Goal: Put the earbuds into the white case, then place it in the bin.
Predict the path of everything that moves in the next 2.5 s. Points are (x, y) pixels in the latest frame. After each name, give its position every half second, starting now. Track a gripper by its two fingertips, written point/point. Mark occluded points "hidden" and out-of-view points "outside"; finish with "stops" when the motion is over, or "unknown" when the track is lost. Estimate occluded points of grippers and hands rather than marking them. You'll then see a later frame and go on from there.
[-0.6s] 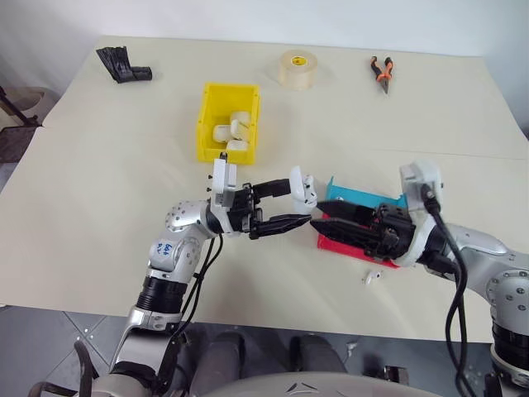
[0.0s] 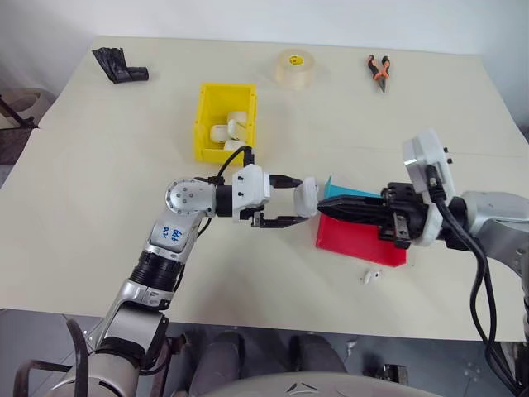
white earbud case: (306, 198) (310, 204) (282, 176) (251, 139) (225, 114) (216, 140)
left gripper: (308, 218)/(303, 182) (313, 224)/(308, 189) (288, 193)/(276, 166) (264, 150)/(243, 133) (243, 128)/(217, 116) (236, 188)/(219, 156)
right gripper: (317, 208)/(317, 204) (306, 213)/(306, 209) (326, 202)/(335, 188) (334, 196)/(355, 169) (342, 196)/(370, 157) (344, 219)/(363, 175)

